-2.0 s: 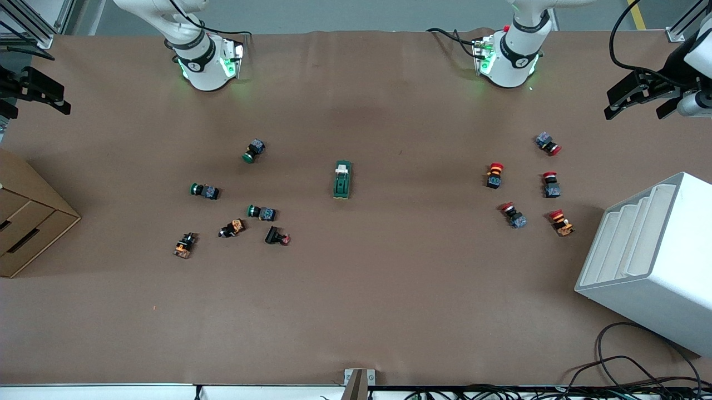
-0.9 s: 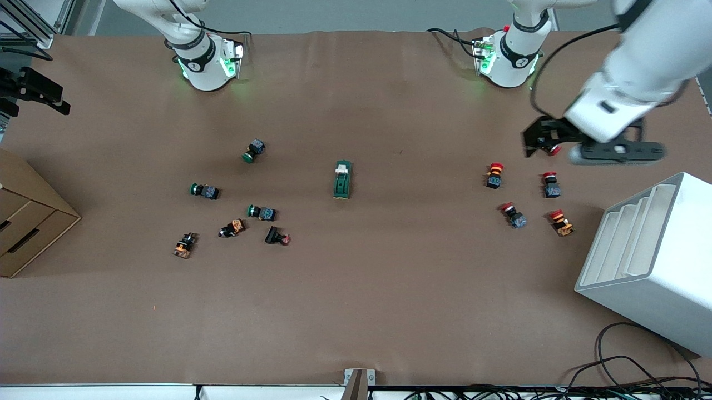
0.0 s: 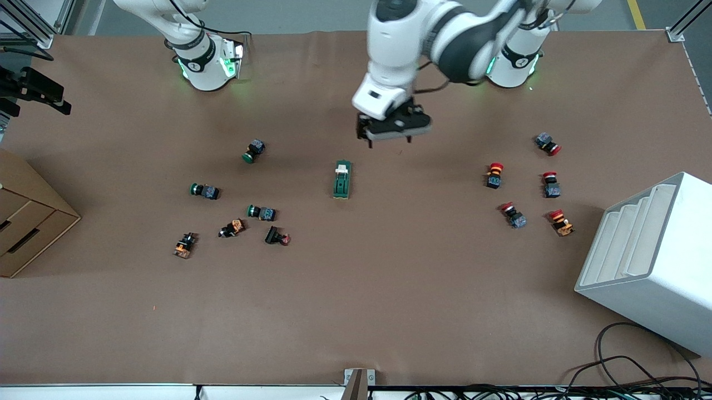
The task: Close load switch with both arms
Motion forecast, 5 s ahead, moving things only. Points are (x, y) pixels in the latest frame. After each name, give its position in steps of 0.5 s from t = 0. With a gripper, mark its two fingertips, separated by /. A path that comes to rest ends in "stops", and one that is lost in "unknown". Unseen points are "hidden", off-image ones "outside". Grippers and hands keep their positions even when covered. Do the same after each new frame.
robot's left gripper: (372, 146)/(407, 141) (340, 127)/(371, 120) (331, 127)/(359, 121) (330, 141)/(357, 139) (334, 150)/(361, 150) (332, 153)/(359, 155) (334, 162)/(360, 164) stops
robot's right gripper: (20, 112)/(68, 110) (20, 112)/(68, 110) (20, 112)/(68, 110) (19, 112)/(67, 110) (17, 112)/(66, 111) (19, 138)/(67, 137) (79, 155)/(117, 167) (212, 155)/(235, 182) (300, 159)/(309, 186) (331, 157)/(335, 183) (340, 160)/(344, 185)

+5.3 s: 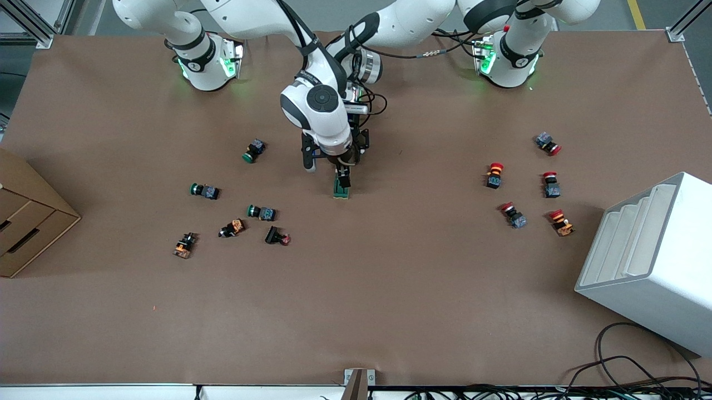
robot's right gripper: (343, 161)/(347, 185) (344, 164)/(348, 188) (341, 168)/(346, 191) (341, 169)/(346, 192) (339, 186)/(342, 211) (337, 189)/(340, 213) (338, 198)/(341, 223) (325, 206)/(330, 232) (268, 211)/(287, 235) (154, 211)/(187, 223) (50, 188)/(91, 191)

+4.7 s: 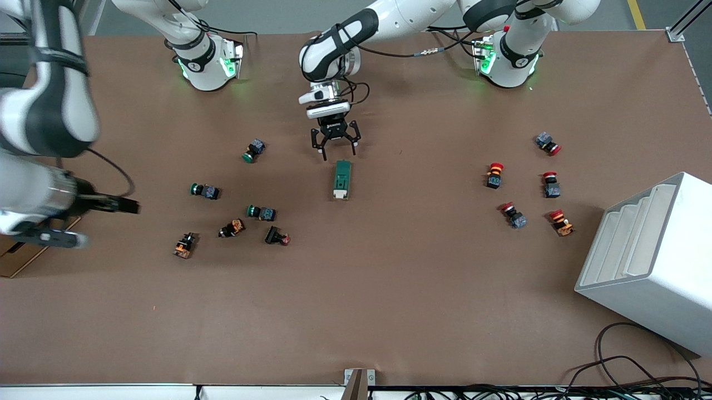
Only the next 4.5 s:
robot's left gripper: (327, 161)/(353, 155) (326, 165)/(354, 156) (366, 199)/(398, 185) (472, 239)/(508, 220) (570, 239)/(611, 221) (630, 193)/(674, 179) (620, 152)/(663, 143) (599, 137)/(644, 130) (597, 124)/(644, 118) (583, 117)/(632, 114)
robot's right gripper: (97, 204)/(134, 209) (33, 180)/(77, 184) (31, 179)/(77, 182) (35, 155)/(81, 157) (28, 129)/(75, 131) (29, 114)/(76, 114) (28, 115)/(75, 116) (27, 114)/(74, 114) stops

